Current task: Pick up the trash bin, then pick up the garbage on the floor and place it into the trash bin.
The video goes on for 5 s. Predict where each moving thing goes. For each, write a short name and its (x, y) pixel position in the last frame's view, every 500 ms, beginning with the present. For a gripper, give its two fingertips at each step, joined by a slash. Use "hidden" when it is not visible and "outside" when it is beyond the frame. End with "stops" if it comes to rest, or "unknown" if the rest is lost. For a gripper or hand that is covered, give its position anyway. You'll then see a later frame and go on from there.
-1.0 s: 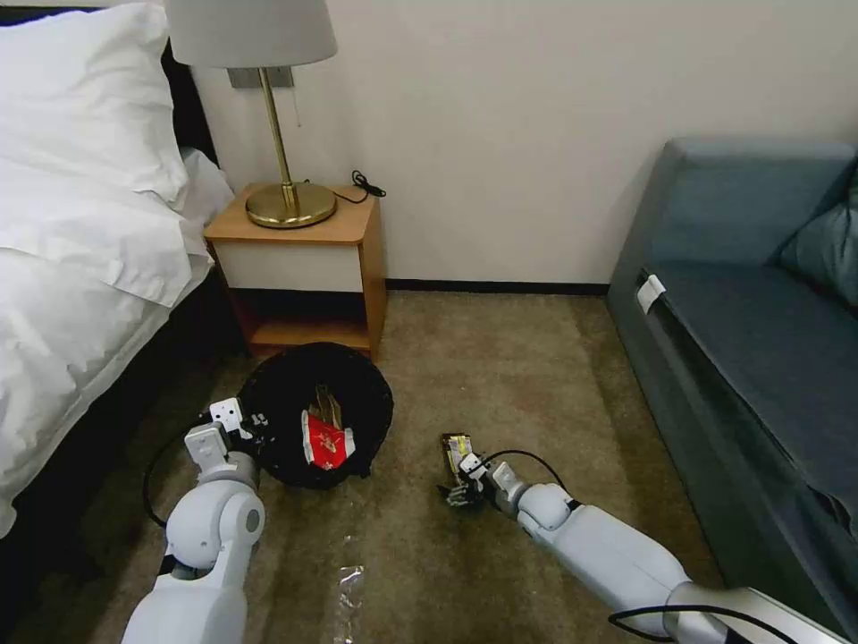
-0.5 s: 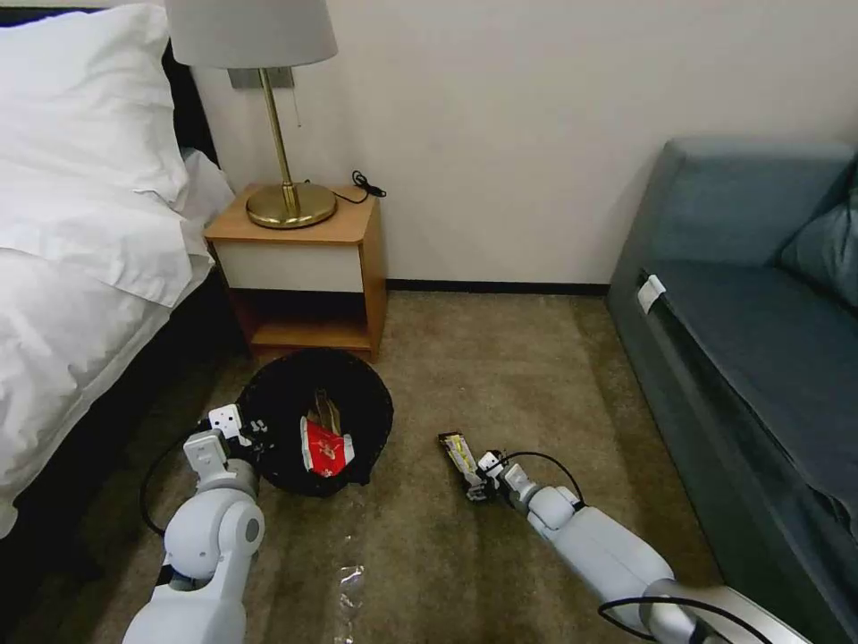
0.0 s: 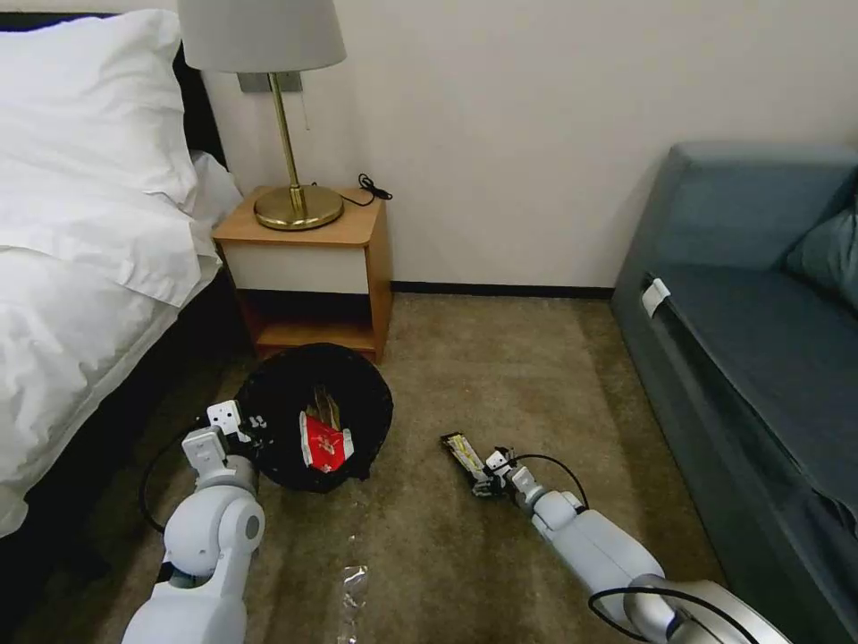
brown and yellow snack wrapper: (465, 460) (468, 459) (468, 453) (468, 456) (468, 456) (468, 456) (470, 453) (472, 451) (478, 447) (484, 444) (480, 404)
robot's right gripper: (506, 460)/(477, 486) (510, 461)/(481, 486) (488, 437)/(465, 450) (481, 443)/(476, 446) (481, 445)/(481, 445) (483, 439)/(470, 447) (499, 451)/(470, 470) (510, 453)/(481, 470) (498, 457)/(487, 464) (498, 461)/(498, 461) (492, 424)/(491, 424)

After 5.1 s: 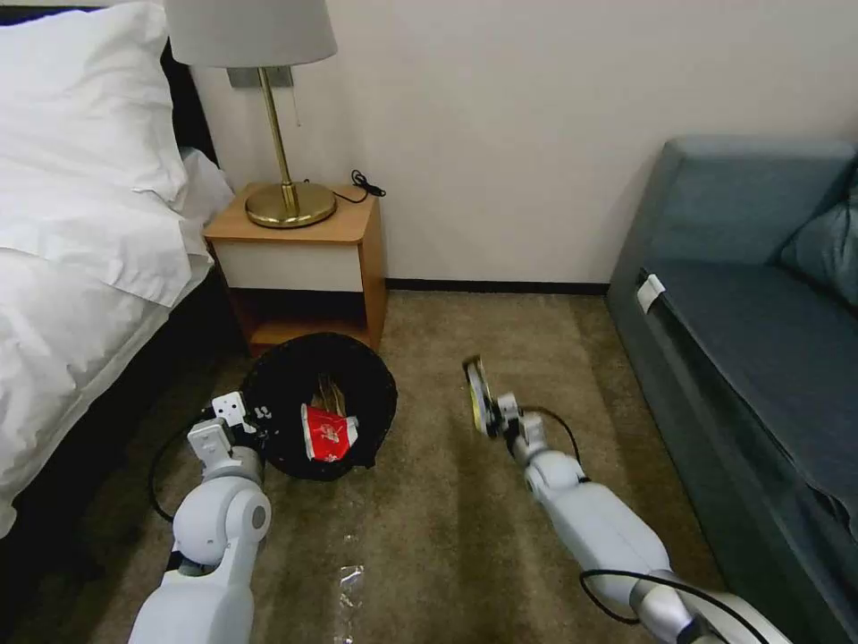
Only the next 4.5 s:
white trash bin with black liner: (318, 406) (323, 408) (327, 405) (334, 403) (332, 405) (327, 402) (323, 395) (328, 391) stops
brown and yellow snack wrapper: (479, 394) (422, 310) (346, 321) (344, 376) (342, 394) (343, 393) (341, 386) (346, 383) (343, 376) (338, 372)
robot's left gripper: (258, 402)/(259, 402) (264, 404)/(266, 404) (269, 402)/(270, 402) (277, 401)/(278, 400) (273, 403)/(275, 402) (269, 400)/(270, 400) (266, 396)/(267, 395) (287, 396)/(288, 396) (263, 397)/(282, 387) (217, 354)/(273, 347)
robot's right gripper: (486, 399)/(486, 399) (423, 302)/(423, 302) (347, 331)/(347, 331) (359, 359)/(347, 365) (375, 345)/(336, 364) (462, 304)/(412, 314) (587, 342)/(538, 336) (599, 372)/(550, 365) (596, 367)/(547, 359) (602, 364)/(552, 357)

